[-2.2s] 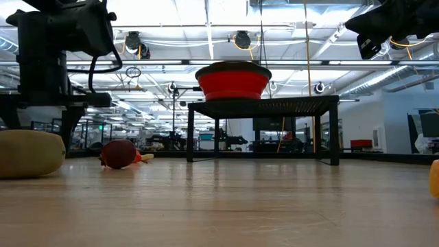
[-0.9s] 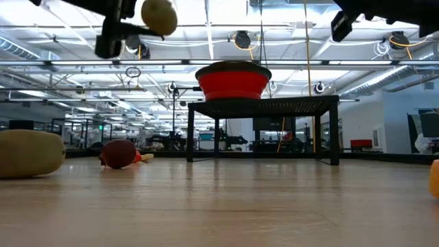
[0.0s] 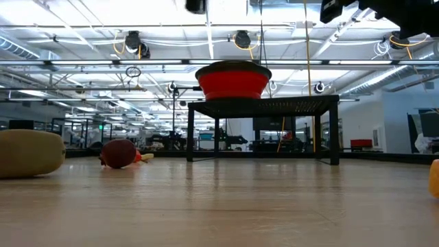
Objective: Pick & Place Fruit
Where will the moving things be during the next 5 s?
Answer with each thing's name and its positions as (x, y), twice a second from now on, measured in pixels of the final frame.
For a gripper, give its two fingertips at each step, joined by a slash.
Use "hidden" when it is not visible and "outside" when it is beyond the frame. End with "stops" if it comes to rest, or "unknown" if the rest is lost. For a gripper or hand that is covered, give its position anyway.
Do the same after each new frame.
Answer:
robot's left gripper: outside outside outside outside outside outside outside outside outside (278, 11)/outside (236, 63)/(269, 25)
robot's right gripper: outside outside outside outside outside outside outside outside outside outside (295, 2)/(287, 3)

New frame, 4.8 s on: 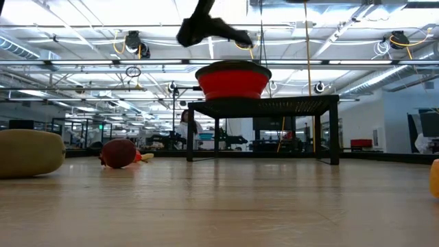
yellowish oblong potato: hidden (275, 5) (267, 17) (258, 26) (251, 29) (245, 32) (235, 48) (236, 58) hidden hidden hidden
robot's left gripper: (255, 44)/outside (221, 75)/(255, 44) (205, 74)/(225, 60) (184, 61)/(186, 60) (162, 56)/(162, 56) (146, 50)/(146, 50) (134, 42)/(134, 42) (125, 21)/(125, 21) (120, 24)/(120, 24) (118, 32)/(118, 32) (113, 32)/(113, 31)
robot's right gripper: outside (285, 8)/(281, 7) (268, 24)/(267, 24) (260, 21)/(261, 23) (254, 12)/(255, 20) (245, 29)/(248, 37) (233, 44)/(237, 51) (236, 55)/(240, 60) (237, 63)/(241, 68) (235, 68)/(238, 73) (235, 67)/(238, 73)

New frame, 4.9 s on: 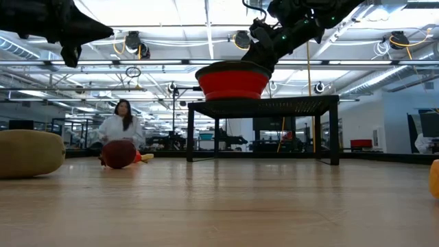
robot's left gripper: (113, 32)/(113, 31) (113, 32)/(113, 32) (113, 33)/(113, 33) (113, 34)/(113, 33) (113, 34)/(113, 33) (113, 35)/(113, 34) (113, 36)/(113, 34) (113, 35)/(113, 34) (118, 35)/(117, 34) (135, 21)/(135, 19) (159, 15)/(159, 14)
robot's right gripper: (235, 67)/(238, 73) (235, 67)/(238, 73) (235, 67)/(238, 73) (235, 67)/(238, 73) (235, 67)/(238, 73) (234, 64)/(238, 72) (242, 35)/(245, 43) (270, 16)/(270, 17) (290, 5)/(290, 5) (309, 18)/(309, 18) (329, 21)/(329, 21)

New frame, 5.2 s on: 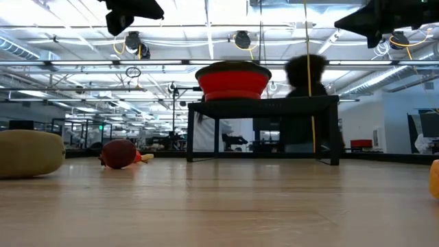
robot's left gripper: (164, 17)/(164, 15) (160, 14)/(161, 11) (114, 38)/(115, 35) (78, 53)/(78, 51) (55, 73)/(57, 66) (42, 89)/(54, 70) (48, 112)/(38, 102) (30, 131)/(11, 139) (10, 165)/outside (25, 174)/outside (28, 176)/(12, 182)
robot's right gripper: (334, 26)/(334, 26) (340, 36)/(340, 36) (343, 43)/(343, 43) (342, 50)/(342, 50) stops

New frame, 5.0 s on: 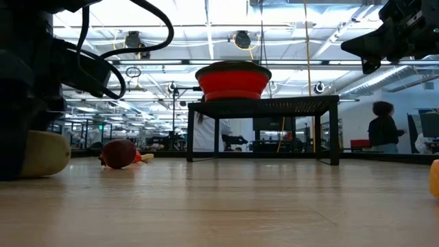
tan oblong potato: (31, 154) (104, 73) (161, 8) hidden hidden hidden hidden hidden hidden hidden (213, 3)
robot's left gripper: (28, 176)/(12, 182) (111, 107)/(115, 98) (181, 11)/outside outside outside outside outside outside outside outside (217, 9)/outside

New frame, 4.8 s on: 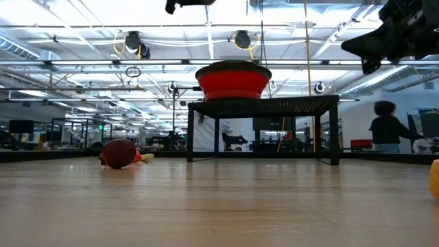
tan oblong potato: (206, 0) (224, 8) (224, 19) (224, 30) (223, 40) (221, 49) (220, 58) (219, 65) (219, 69) hidden hidden
robot's left gripper: (213, 0)/outside (227, 16)/(235, 6) (237, 30)/(245, 23) (226, 46)/(235, 41) (224, 50)/(233, 44) (222, 68)/(231, 63) (217, 72)/(226, 67) (215, 73)/(224, 69) (214, 74)/(225, 68) (213, 50)/(223, 43) (216, 5)/outside

